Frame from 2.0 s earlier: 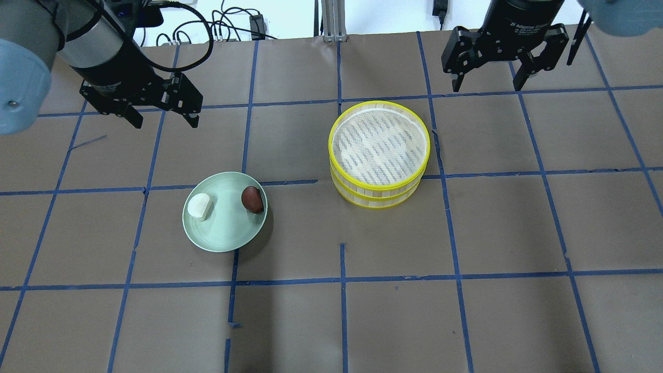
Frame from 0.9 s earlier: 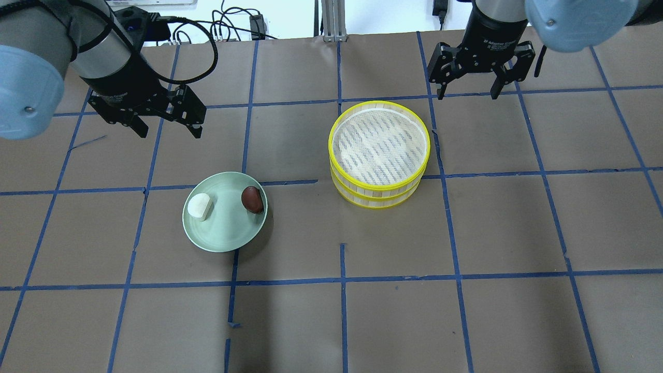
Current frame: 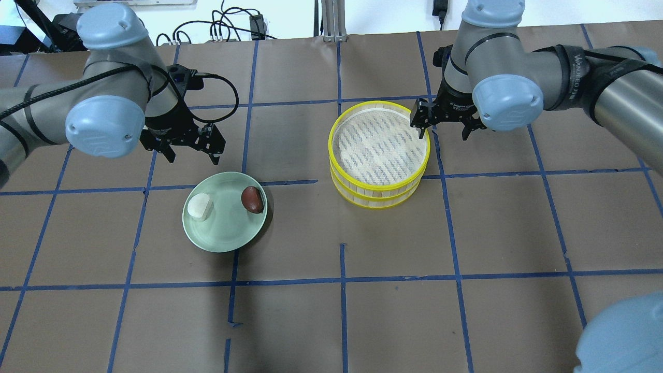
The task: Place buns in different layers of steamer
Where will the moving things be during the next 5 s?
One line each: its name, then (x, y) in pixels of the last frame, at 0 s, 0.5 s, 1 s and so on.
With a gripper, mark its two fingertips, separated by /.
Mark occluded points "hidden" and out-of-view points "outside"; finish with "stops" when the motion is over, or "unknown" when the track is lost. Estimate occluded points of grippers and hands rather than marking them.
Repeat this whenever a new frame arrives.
white bun: (200, 206) (200, 206) (200, 206) (200, 206) (200, 207) (203, 200) (218, 164) (261, 145) hidden hidden (342, 151)
yellow-rimmed steamer layer: (379, 150) (379, 150) (379, 150) (380, 150) (379, 150) (416, 126) (517, 115) (550, 121) (551, 122) (550, 123) (523, 118)
robot's left gripper: (175, 161)/(215, 163) (181, 184)/(218, 188) (186, 195)/(222, 199) (188, 205)/(222, 208) (193, 209)/(215, 211) (201, 199)/(203, 199) (213, 164)/(216, 164) (282, 141)/(284, 141) (346, 156)/(348, 156) (342, 168)/(359, 163) (307, 151)/(347, 145)
robot's right gripper: (422, 135)/(462, 137) (416, 139)/(453, 142) (421, 145)/(443, 147) (426, 152)/(430, 152) (421, 152)/(425, 153) (465, 122)/(469, 122) (569, 105)/(574, 104) (604, 108)/(609, 107) (605, 109)/(609, 108) (605, 110)/(610, 109) (593, 109)/(598, 108)

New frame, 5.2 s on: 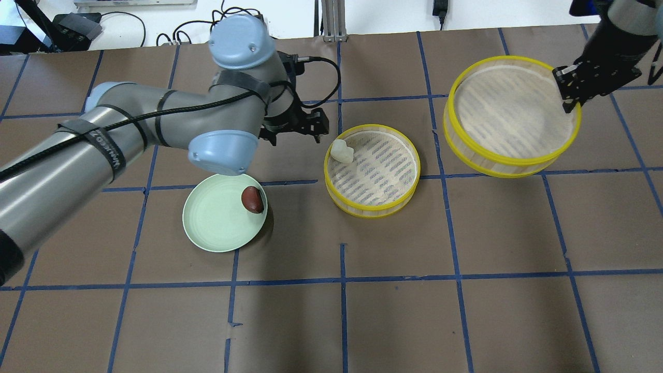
brown bun: (252, 199) (252, 199) (252, 199) (251, 197) (250, 190) (245, 169) (241, 151) (241, 145) stops
yellow-rimmed steamer layer: (513, 116) (433, 115) (376, 126) (371, 142) (368, 155) (370, 155) stops
robot's left gripper: (277, 144)/(317, 141) (229, 170)/(266, 170) (229, 197)/(264, 197) (235, 203)/(261, 202) (246, 193)/(249, 193) (239, 168)/(242, 168) (236, 151)/(239, 150) (236, 146)/(239, 145) stops
robot's right gripper: (566, 109)/(571, 108) (484, 114)/(488, 114) (425, 129)/(429, 130) (414, 148)/(418, 149) (416, 158)/(420, 158) (418, 162)/(421, 162) (419, 156)/(423, 156) (420, 157)/(424, 158) (420, 157)/(424, 157) (419, 155)/(424, 156) (415, 153)/(433, 154)

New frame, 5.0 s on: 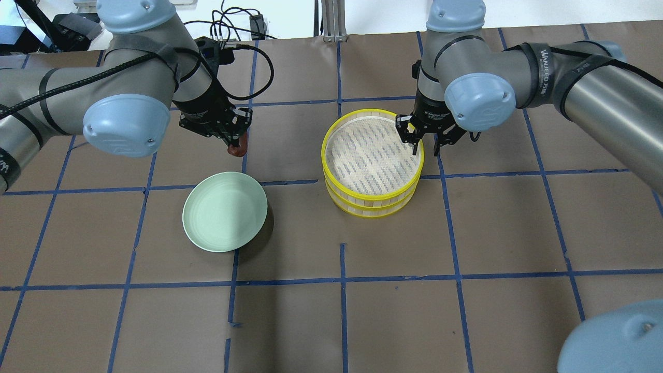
brown bun: (237, 143) (264, 135) (302, 128) (345, 155) (359, 167) stops
robot's left gripper: (233, 144)/(236, 144) (249, 140)/(252, 140) (294, 128)/(298, 127) (352, 133)/(357, 131) (338, 134)/(368, 126) (231, 118)/(273, 116) (154, 130)/(202, 131) (153, 133)/(202, 135) (157, 133)/(206, 135) stops
robot's right gripper: (416, 150)/(435, 151) (444, 106)/(493, 109) (456, 97)/(514, 100) (453, 99)/(509, 102) (453, 98)/(509, 97) (453, 99)/(508, 97) (452, 99)/(507, 98) (450, 92)/(506, 92) stops

